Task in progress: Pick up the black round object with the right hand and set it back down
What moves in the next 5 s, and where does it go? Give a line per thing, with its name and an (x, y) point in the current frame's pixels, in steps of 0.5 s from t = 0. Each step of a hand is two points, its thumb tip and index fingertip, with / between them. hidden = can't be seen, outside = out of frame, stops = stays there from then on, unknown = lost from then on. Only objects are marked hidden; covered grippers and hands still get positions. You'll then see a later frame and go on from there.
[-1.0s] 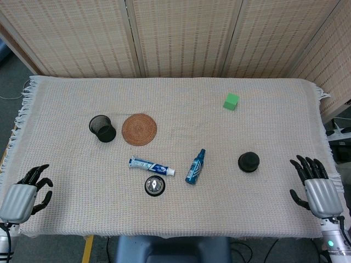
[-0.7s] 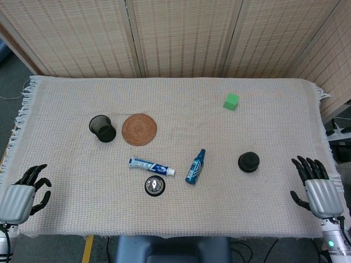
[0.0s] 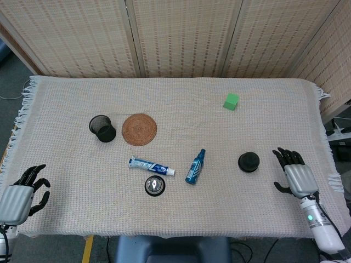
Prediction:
black round container: (248, 162) (248, 162) (248, 162) (249, 161) (259, 156) (250, 147) (272, 159) (260, 151) (255, 153) (248, 166) (247, 163)
right robot hand: (275, 183)/(273, 151) (258, 173)/(256, 144) (247, 173)/(244, 145) (246, 171)/(244, 144) (254, 165)/(253, 145) (243, 159)/(245, 133) (266, 169)/(267, 147) (254, 162)/(255, 138) (249, 163)/(249, 142) (244, 174)/(242, 156) (244, 172)/(241, 152)

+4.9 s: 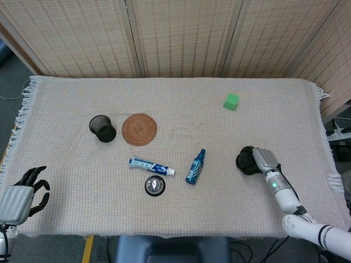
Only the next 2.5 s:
right robot hand: (243, 171)/(241, 152) (245, 176)/(240, 154) (247, 177)/(242, 148) (247, 176)/(243, 145) (246, 174)/(243, 155) (250, 174)/(247, 155)

